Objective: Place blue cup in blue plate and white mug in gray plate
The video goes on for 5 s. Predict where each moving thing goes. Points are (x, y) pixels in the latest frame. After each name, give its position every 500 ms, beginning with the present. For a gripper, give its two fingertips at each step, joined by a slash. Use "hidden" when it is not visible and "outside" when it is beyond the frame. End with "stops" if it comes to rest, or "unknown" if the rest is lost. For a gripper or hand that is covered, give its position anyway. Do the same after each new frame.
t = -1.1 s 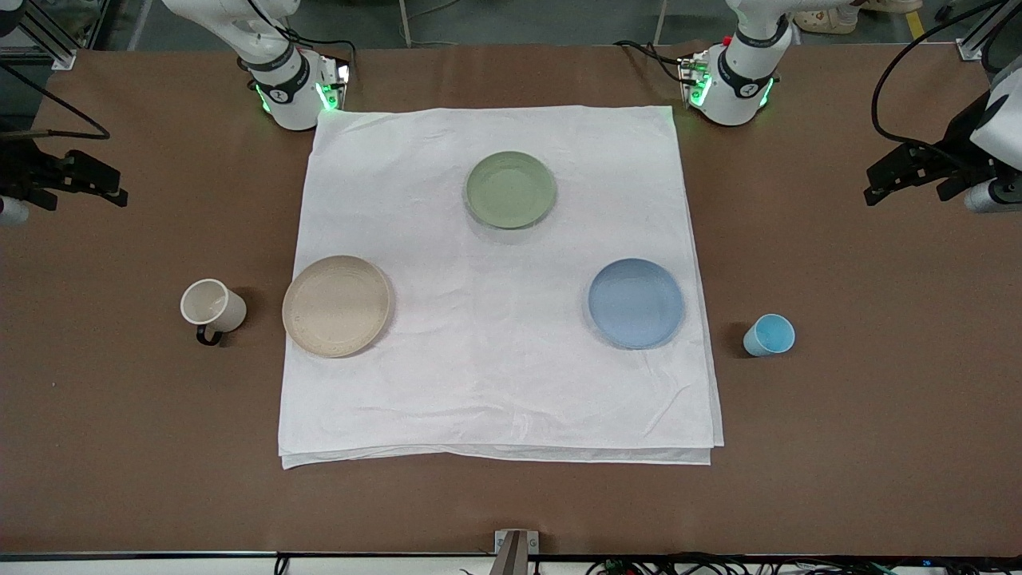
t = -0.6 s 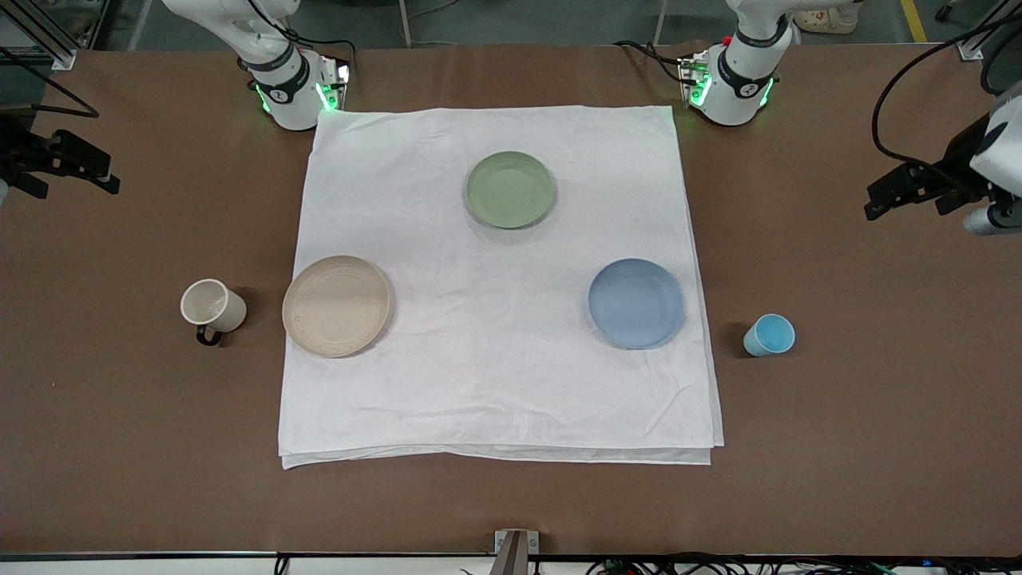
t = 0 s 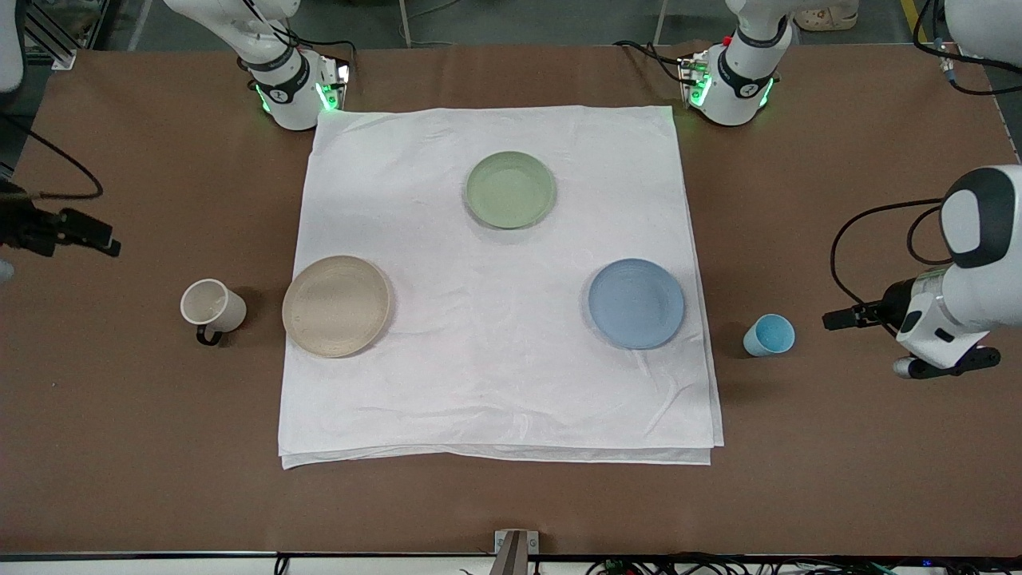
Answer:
white mug with black handle: (212, 308) (212, 308) (212, 308) (212, 308) (216, 308) (250, 301) (284, 295) (312, 289) (326, 284) stops
blue cup: (770, 335) (770, 335) (770, 336) (761, 337) (683, 305) (667, 307) (651, 309) (640, 310) stops
robot's left gripper: (827, 323)/(875, 314) (787, 339)/(822, 332) (776, 332)/(786, 330) (780, 337)/(781, 337) (691, 301)/(692, 301) (650, 304)/(659, 301) (660, 328)/(700, 313) (839, 338)/(901, 327) (893, 263)/(960, 253) (880, 211)/(943, 201) (858, 221)/(920, 213)
robot's right gripper: (56, 251)/(116, 250) (113, 325)/(161, 329) (145, 335)/(186, 341) (175, 336)/(212, 341) (193, 330)/(220, 333) (206, 333)/(214, 334) (253, 324)/(262, 326) (307, 312)/(315, 313) (309, 307)/(328, 310) (229, 315)/(275, 320) (89, 287)/(143, 287)

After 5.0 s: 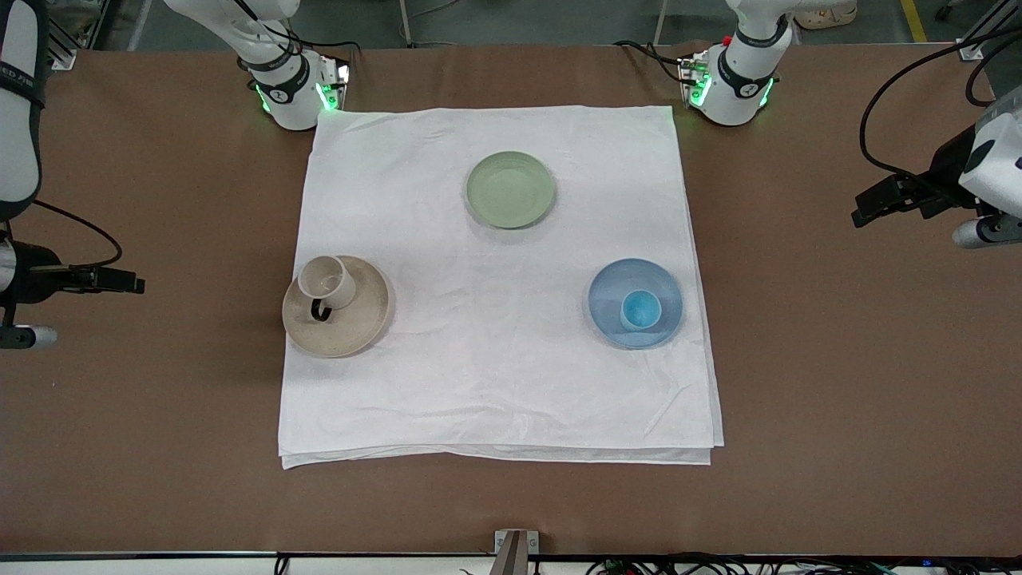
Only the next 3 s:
robot's left gripper: (857, 221)/(919, 213) (849, 220)/(911, 214) (849, 216)/(914, 211) (848, 213)/(913, 208) (835, 205)/(901, 201) (852, 207)/(917, 201) (863, 210)/(928, 203)
robot's right gripper: (89, 287)/(142, 287) (67, 284)/(124, 283) (70, 267)/(128, 265) (65, 235)/(124, 232) (50, 192)/(111, 189) (41, 189)/(104, 187) (40, 192)/(103, 189)

